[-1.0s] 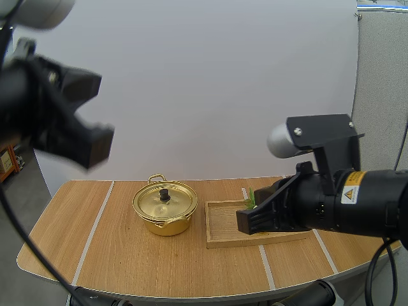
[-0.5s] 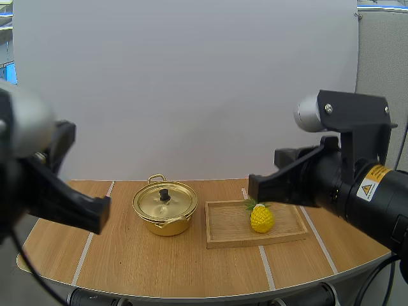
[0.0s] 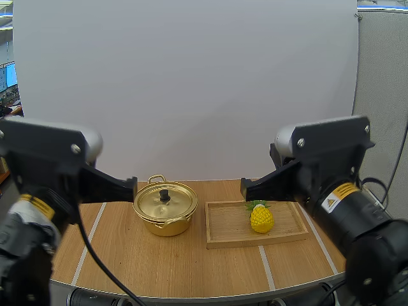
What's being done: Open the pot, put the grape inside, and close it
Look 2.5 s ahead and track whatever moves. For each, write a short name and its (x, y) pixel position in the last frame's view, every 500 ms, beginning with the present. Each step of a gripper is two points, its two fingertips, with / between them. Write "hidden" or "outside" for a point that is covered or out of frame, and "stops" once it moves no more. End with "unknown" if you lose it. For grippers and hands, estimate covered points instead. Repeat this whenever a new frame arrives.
left gripper: (89, 156)/(135, 190) (111, 170)/(149, 215) (114, 185)/(152, 224) (117, 196)/(154, 233) (120, 206)/(156, 242) (122, 212)/(157, 247)
right gripper: (244, 189)/(272, 151) (237, 229)/(268, 189) (238, 244)/(268, 207) (238, 247)/(268, 210) (239, 251)/(268, 214) (239, 252)/(268, 217)

